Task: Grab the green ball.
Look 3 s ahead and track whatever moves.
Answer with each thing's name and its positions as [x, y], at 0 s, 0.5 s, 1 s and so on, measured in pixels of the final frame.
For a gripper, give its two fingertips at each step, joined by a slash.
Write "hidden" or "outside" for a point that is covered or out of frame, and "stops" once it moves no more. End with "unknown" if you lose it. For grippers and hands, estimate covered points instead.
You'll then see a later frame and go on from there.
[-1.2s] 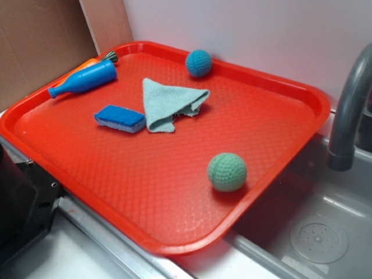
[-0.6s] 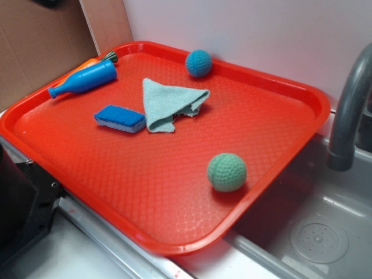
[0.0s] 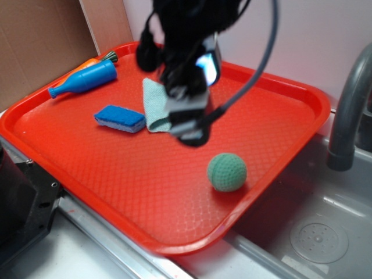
green crocheted ball: [227, 172] [227, 172] [227, 172] [204, 133] [181, 94] [128, 49] [56, 17]
robot's right gripper: [217, 79]/[215, 120] [201, 103]/[159, 136] [231, 141]/[191, 169] [241, 169]/[211, 190] [213, 122]/[196, 139] [131, 39]/[125, 54] [47, 23]/[54, 32]

